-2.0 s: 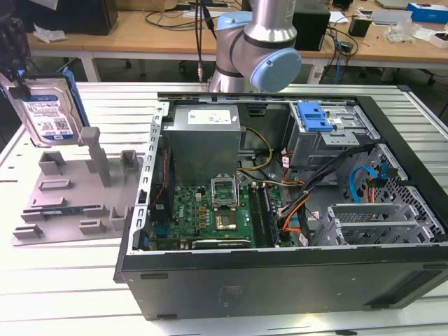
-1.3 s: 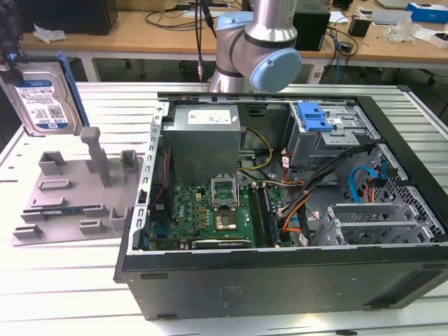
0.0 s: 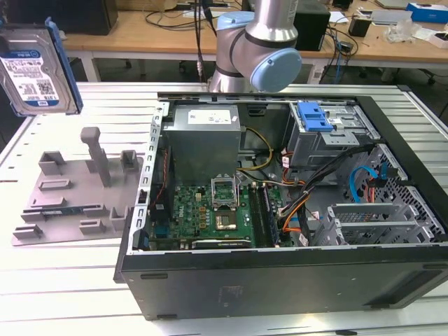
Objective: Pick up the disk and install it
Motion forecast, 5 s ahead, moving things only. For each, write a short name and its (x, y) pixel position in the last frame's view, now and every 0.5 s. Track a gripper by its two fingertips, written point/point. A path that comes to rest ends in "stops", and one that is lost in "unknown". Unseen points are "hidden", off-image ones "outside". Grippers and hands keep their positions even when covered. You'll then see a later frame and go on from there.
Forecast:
hard disk in blue caddy: (34, 69) (28, 52) (24, 43) (22, 38) (22, 38) (30, 39) (40, 41) (52, 44) (64, 47) (77, 50) (89, 53)
gripper: (7, 44)/outside (0, 28)/outside outside outside outside (4, 10)/outside (14, 12)/(6, 19) (31, 14)/(24, 22) (44, 17)/(38, 25) (56, 19)/(50, 28) (67, 21)/(62, 30)

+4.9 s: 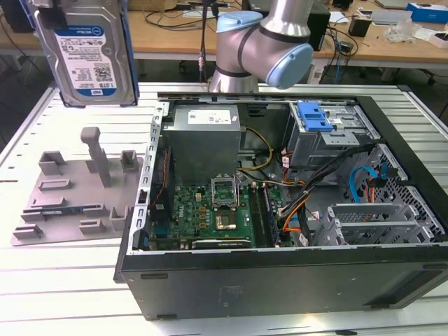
hard disk in blue caddy: (87, 52) (100, 55) (117, 59) (133, 62) (152, 65) (170, 69) (179, 72) (195, 76) (216, 81) (246, 87) (268, 92)
gripper: (65, 21)/(59, 30) (79, 23)/(74, 32) (96, 26)/(92, 35) (115, 30)/(112, 39) (134, 33)/(133, 43) (153, 37)/(152, 47) (162, 40)/(161, 50) (177, 43)/(177, 54) (199, 48)/(201, 59) (221, 53)/(225, 64) (248, 58)/(253, 70)

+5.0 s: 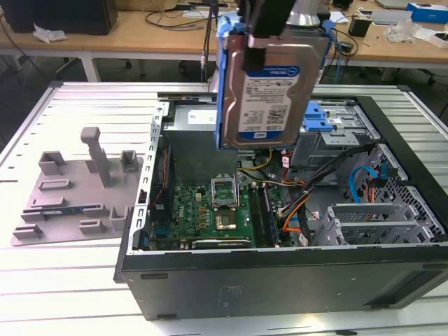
hard disk in blue caddy: (268, 92) (292, 99) (309, 104) (311, 104) (311, 104) (311, 104) (312, 105) (314, 107) (317, 112) (322, 117) (335, 121)
gripper: (248, 58)/(253, 70) (274, 64)/(281, 77) (290, 70)/(297, 84) (290, 70)/(298, 84) (290, 70)/(298, 84) (290, 70)/(298, 84) (291, 70)/(298, 84) (292, 73)/(299, 87) (294, 77)/(300, 91) (299, 82)/(306, 97) (312, 85)/(319, 101)

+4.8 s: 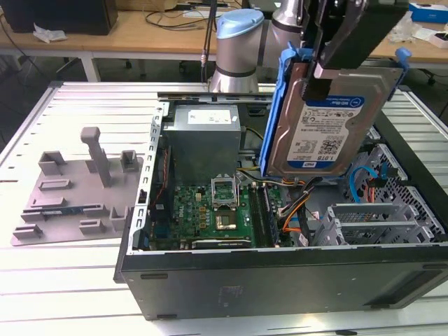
hard disk in blue caddy: (327, 120) (347, 123) (360, 129) (366, 135) (366, 136) (366, 136) (366, 135) (368, 136) (372, 136) (388, 138) (399, 138)
gripper: (306, 84)/(313, 99) (326, 87)/(334, 103) (343, 94)/(353, 110) (346, 98)/(355, 116) (346, 99)/(356, 117) (346, 99)/(355, 117) (345, 99)/(355, 116) (347, 99)/(356, 117) (354, 100)/(364, 117) (368, 100)/(379, 118) (381, 101)/(393, 119)

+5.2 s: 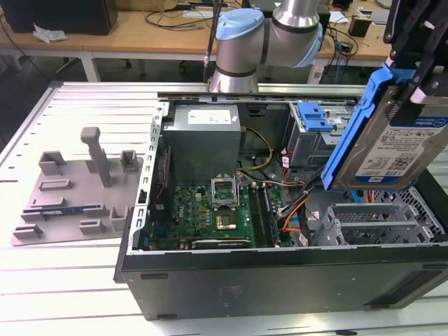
hard disk in blue caddy: (404, 139) (418, 140) (428, 143) (431, 147) (429, 150) (428, 151) (427, 152) (424, 153) (422, 155) (420, 157) (418, 160)
gripper: (386, 101)/(398, 119) (396, 102)/(409, 120) (414, 107)/(428, 125) (414, 110)/(428, 128) (412, 114)/(426, 132) (411, 115)/(425, 133) (409, 116)/(422, 134) (407, 117)/(420, 135) (405, 120)/(418, 138) (402, 122)/(415, 140) (401, 125)/(413, 143)

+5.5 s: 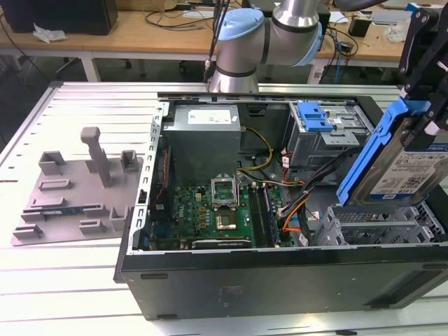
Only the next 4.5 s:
hard disk in blue caddy: (417, 162) (416, 163) (416, 165) (416, 167) (416, 169) (415, 170) (414, 172) (414, 174) stops
gripper: (399, 127)/(411, 145) (400, 129)/(412, 147) (399, 131)/(411, 149) (398, 133)/(410, 151) (398, 134)/(410, 152) (397, 136)/(409, 154) (397, 138)/(408, 156) (396, 140)/(408, 158) (395, 142)/(407, 160) (395, 143)/(407, 162)

